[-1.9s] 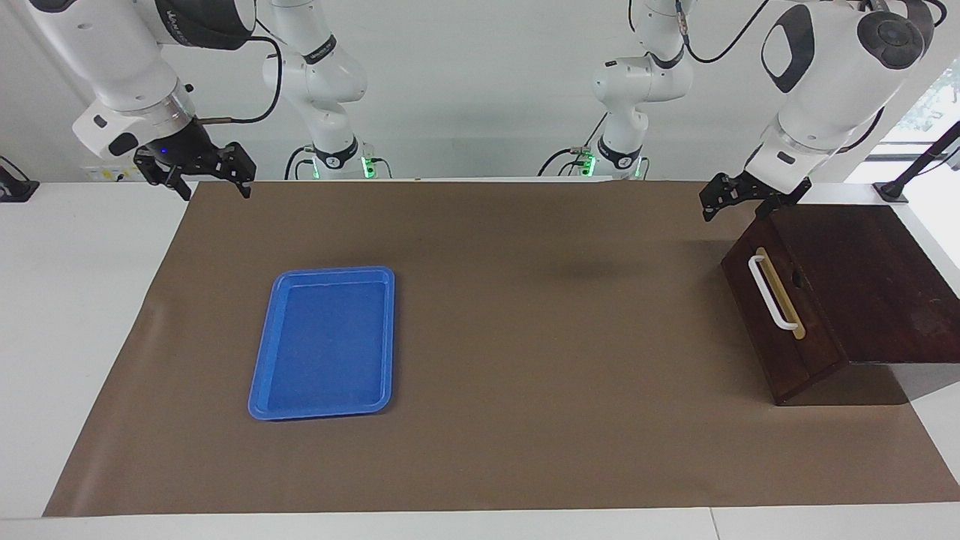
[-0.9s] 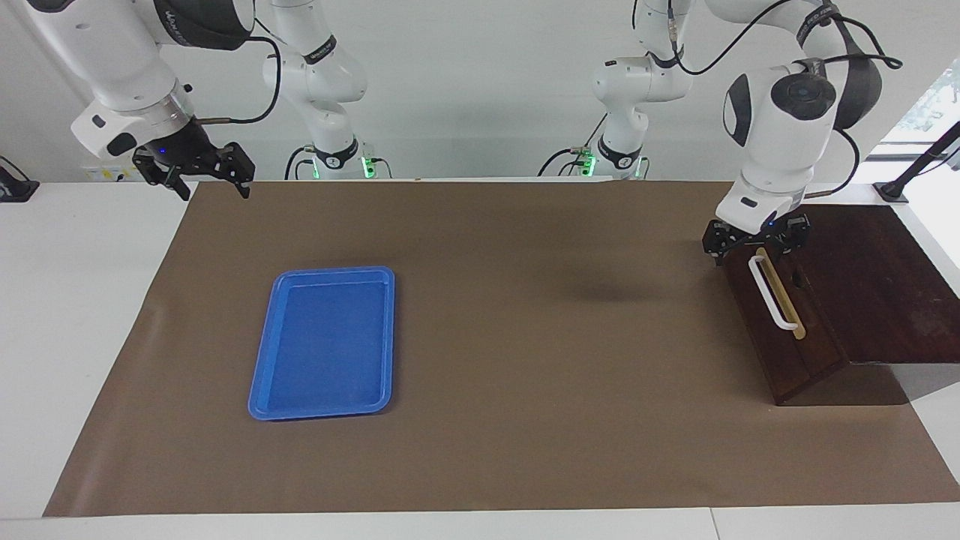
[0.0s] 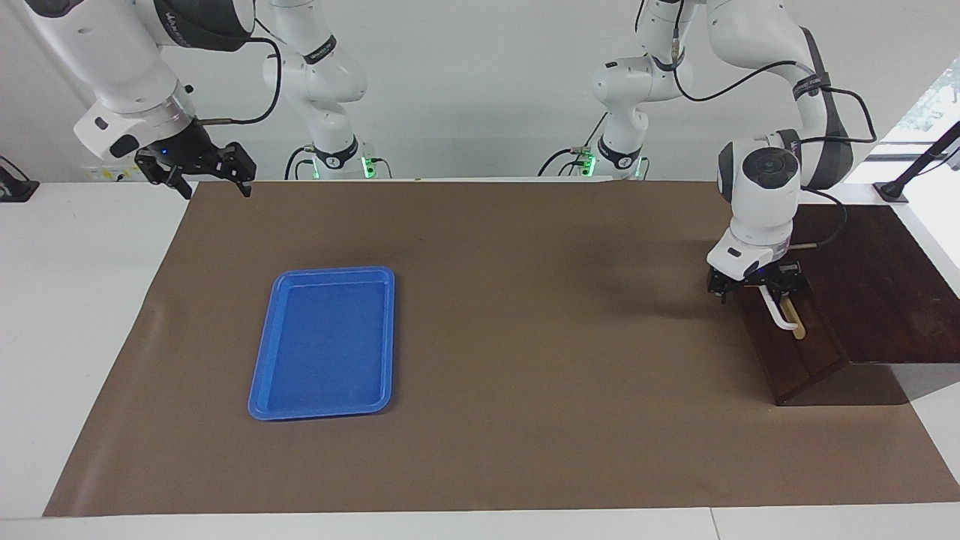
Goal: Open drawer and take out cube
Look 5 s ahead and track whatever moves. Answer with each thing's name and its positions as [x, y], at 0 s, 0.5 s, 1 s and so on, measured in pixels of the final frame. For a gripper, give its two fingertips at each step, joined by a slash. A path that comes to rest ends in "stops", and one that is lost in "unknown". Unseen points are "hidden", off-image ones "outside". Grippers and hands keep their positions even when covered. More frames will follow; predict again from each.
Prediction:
wooden drawer with white handle: [835, 295] [821, 297] [771, 297] stops
yellow cube: hidden [792, 273] [742, 273] [739, 273] [739, 273] [739, 273] [739, 273] [739, 273] [739, 273] [747, 269] [683, 249]
robot's left gripper: [726, 301]/[776, 300] [709, 304]/[757, 303] [650, 304]/[696, 303] [658, 298]/[706, 296] [681, 288]/[728, 275] [749, 284]/[770, 251] [784, 278]/[768, 239] [767, 282]/[741, 248] [757, 286]/[732, 254] [765, 279]/[747, 259] [719, 259]/[702, 237]
robot's right gripper: [191, 195]/[245, 192] [193, 192]/[247, 193] [203, 190]/[254, 195] [238, 185]/[280, 198] [270, 186]/[305, 206] [297, 189]/[324, 213] [314, 196]/[336, 223] [322, 199]/[339, 228] [345, 205]/[360, 235] [387, 213]/[397, 247] [430, 214]/[442, 248]

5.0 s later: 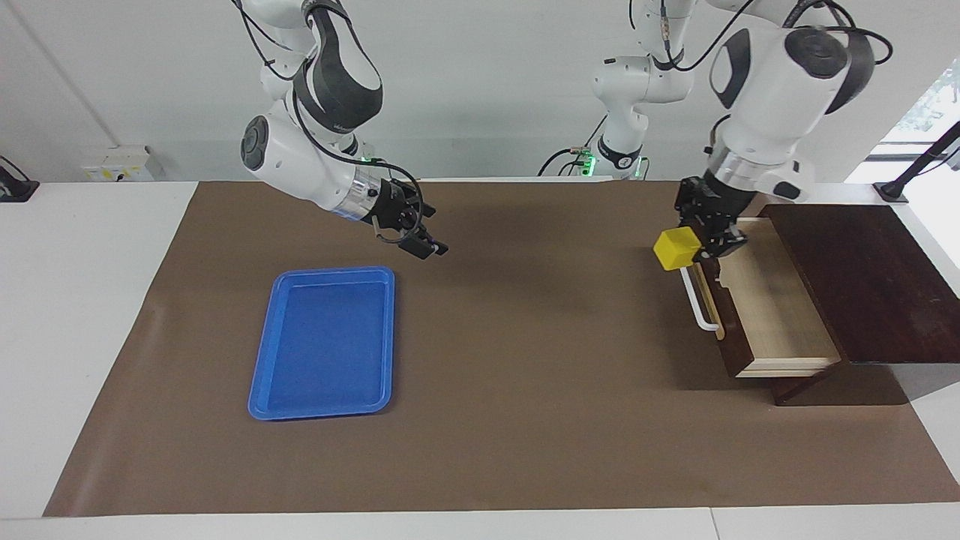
wooden drawer with white handle: [768, 297] [768, 297] [768, 297] [768, 297] [768, 297] [768, 297] [768, 297] [768, 297] [768, 297] [768, 297] [790, 296]
yellow cube: [677, 247] [566, 247] [519, 245] [509, 242] [511, 244] [513, 245] [513, 245] [514, 244] [514, 244] [478, 260] [409, 282]
robot's left gripper: [700, 259]/[684, 237] [571, 261]/[559, 240] [527, 253]/[516, 234] [526, 254]/[515, 235] [528, 255]/[517, 237] [531, 256]/[519, 238] [531, 256]/[519, 238] [531, 256]/[519, 238] [570, 270]/[547, 238] [660, 296]/[642, 259] [735, 301]/[720, 264]
robot's right gripper: [432, 215]/[443, 249] [460, 216]/[471, 252] [480, 233]/[491, 270] [496, 236]/[511, 273] [499, 234]/[515, 270] [499, 234]/[515, 270] [504, 243]/[515, 264] [504, 243]/[515, 263] [503, 243]/[514, 263] [478, 255]/[487, 277] [402, 279]/[406, 303]

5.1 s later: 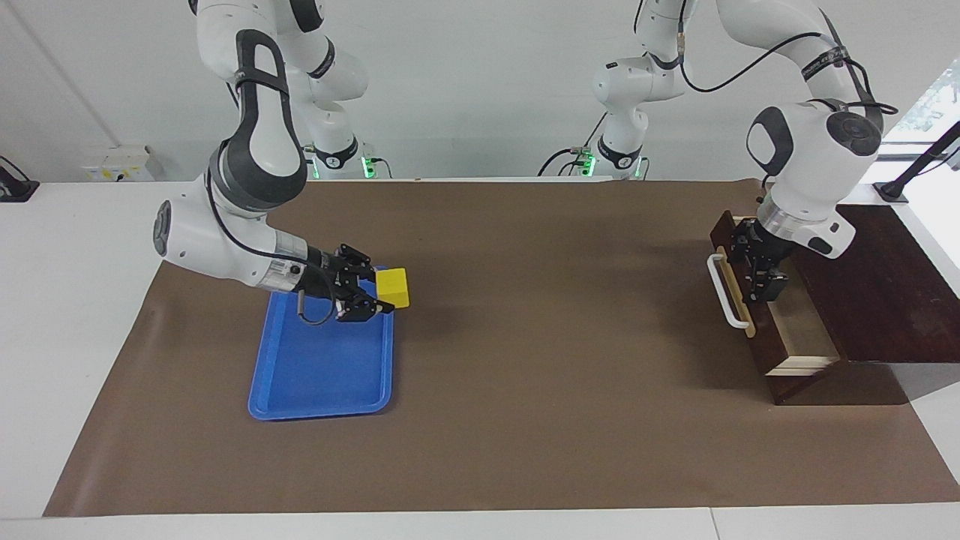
wooden drawer with white handle: [797, 295] [835, 295] stops
yellow cube: [391, 288] [346, 304] [328, 317] stops
robot's left gripper: [749, 301]/[733, 264] [793, 293]/[775, 257] [788, 269]/[781, 232] [732, 229]/[764, 205] [720, 224]/[761, 211] [713, 218]/[758, 210] stops
robot's right gripper: [389, 283]/[392, 308] [340, 302]/[341, 326] [327, 313]/[326, 336] [330, 316]/[329, 338] [333, 316]/[333, 337] [332, 307]/[332, 342] [324, 306]/[323, 343] [295, 277]/[305, 310] [250, 247]/[290, 261] [216, 204]/[270, 205] [194, 194]/[250, 190]

